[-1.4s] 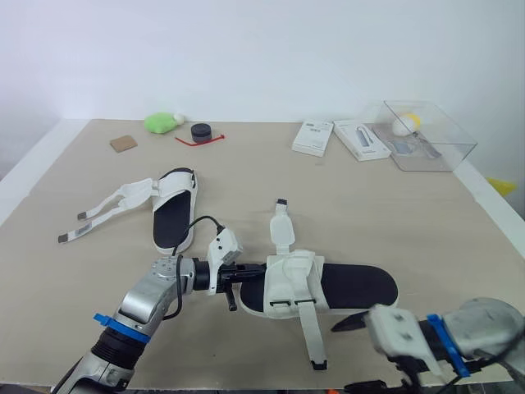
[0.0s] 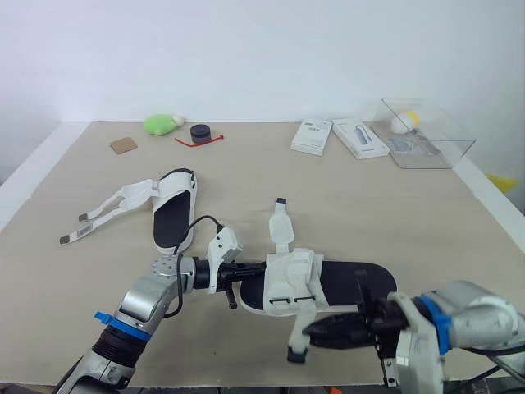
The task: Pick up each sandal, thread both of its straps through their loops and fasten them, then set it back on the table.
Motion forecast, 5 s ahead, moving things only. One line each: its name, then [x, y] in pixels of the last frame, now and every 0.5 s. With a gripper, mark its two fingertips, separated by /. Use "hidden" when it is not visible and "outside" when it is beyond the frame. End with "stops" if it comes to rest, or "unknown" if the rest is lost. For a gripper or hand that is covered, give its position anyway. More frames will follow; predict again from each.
right gripper: [302, 331]/[309, 341] [299, 295]/[305, 303] [297, 259]/[300, 264] [294, 230]/[296, 234] [297, 234]/[298, 237] [300, 236]/[302, 239] [300, 216]/[301, 219] [298, 182]/[299, 185] [270, 198]/[289, 216] [263, 195]/[266, 198] [257, 220]/[259, 223]

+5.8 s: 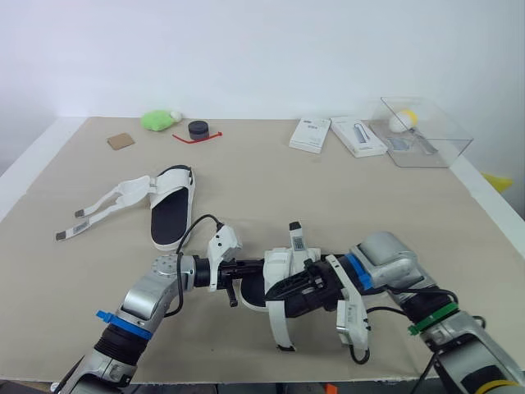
right gripper: [265, 296]/[269, 303] [285, 311]/[285, 337] [296, 327]/[294, 360] [280, 326]/[281, 329] [279, 266]/[281, 268] [280, 278]/[282, 280] [280, 281]/[283, 283] [280, 282]/[282, 285] [279, 280]/[282, 283] [280, 282]/[283, 285] [282, 287]/[285, 289]

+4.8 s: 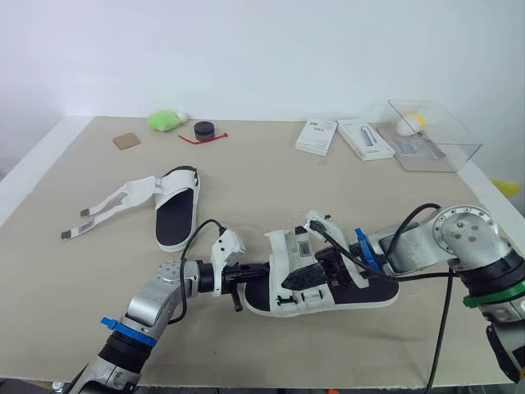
right gripper: [281, 284]/[284, 286] [284, 292]/[287, 294] [289, 294]/[290, 300] [298, 288]/[295, 301] [308, 283]/[300, 303] [308, 302]/[297, 326] [290, 304]/[282, 317] [289, 324]/[290, 328] [299, 339]/[305, 349] [302, 319]/[317, 341] [296, 325]/[301, 331]

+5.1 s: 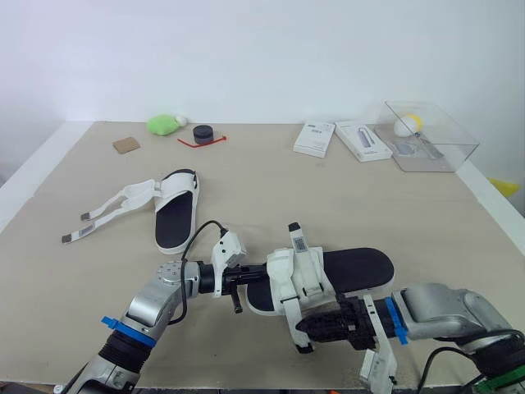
white and black sandal: [315, 279] [313, 278] [314, 273] [313, 271] [313, 273] [314, 273] [314, 274] [313, 276] [309, 286] [311, 283] [333, 265]
white and black sandal: [162, 207] [162, 207] [162, 207] [162, 207] [162, 207] [162, 207] [162, 207] [160, 207] [151, 208] [154, 206] [157, 204]
left gripper: [277, 268]/[277, 272] [276, 268]/[276, 271] [276, 267]/[276, 270] [276, 266]/[276, 269] [276, 266]/[276, 269] [276, 267]/[276, 270] [276, 267]/[276, 270] [270, 264]/[273, 272] [247, 252]/[262, 278] [250, 238]/[263, 267] [259, 226]/[272, 256]
right gripper: [295, 326]/[299, 329] [294, 314]/[299, 320] [277, 251]/[279, 254] [274, 248]/[275, 251] [276, 250]/[278, 252] [281, 241]/[279, 246] [288, 219]/[271, 239] [299, 204]/[289, 240] [328, 242]/[332, 271] [308, 257]/[313, 264] [332, 246]/[334, 250]

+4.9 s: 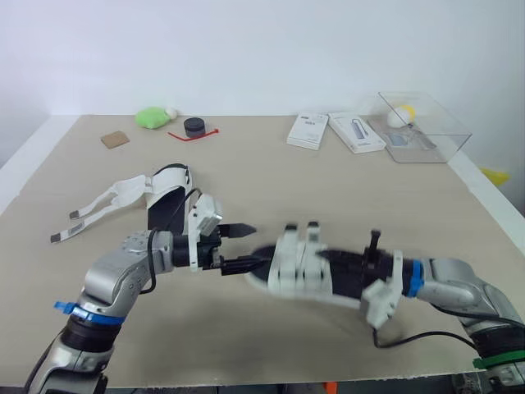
white and black sandal: [317, 272] [399, 239] [431, 225] [431, 227] [431, 227] [431, 227] [429, 224] [431, 227] stops
white and black sandal: [157, 204] [157, 204] [157, 204] [157, 204] [157, 204] [157, 203] [194, 243] [191, 282] [192, 271] [196, 264] [201, 258]
left gripper: [258, 230]/[270, 260] [262, 212]/[278, 241] [235, 195]/[252, 222] [131, 170]/[162, 199] [159, 176]/[180, 191] [169, 180]/[174, 184] [203, 222]/[207, 226] [194, 277]/[196, 281] [199, 240]/[202, 242] [199, 222]/[196, 239] [198, 210]/[188, 243]
right gripper: [317, 253]/[320, 258] [393, 217]/[391, 221] [454, 191]/[416, 225] [305, 172]/[284, 208] [284, 170]/[264, 209] [279, 169]/[260, 208] [284, 189]/[272, 223] [286, 195]/[275, 231] [284, 200]/[272, 236] [275, 213]/[262, 249] [263, 228]/[251, 263]

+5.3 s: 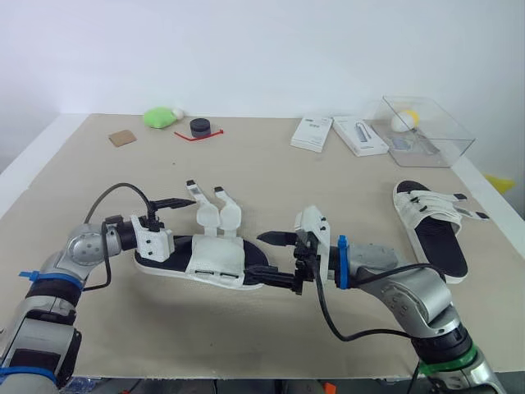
white and black sandal: [432, 228] [427, 226] [422, 224] [418, 222] stops
white and black sandal: [204, 254] [201, 254] [198, 255] [194, 255] [195, 254] [196, 252] [195, 256] [193, 262] stops
left gripper: [197, 202]/[184, 246] [193, 204]/[184, 235] [188, 207]/[184, 224] [184, 209]/[185, 213] [180, 204]/[180, 207] [176, 198]/[176, 201] [185, 220]/[185, 223] [184, 231]/[184, 235] [182, 232]/[182, 235] stops
right gripper: [256, 237]/[244, 272] [255, 241]/[245, 267] [255, 245]/[246, 263] [254, 249]/[247, 259] [243, 256]/[240, 262] [232, 263]/[232, 266] [231, 255]/[231, 258] [234, 256]/[234, 260] [241, 294]/[241, 297] [242, 302]/[243, 305] [242, 301]/[243, 305]

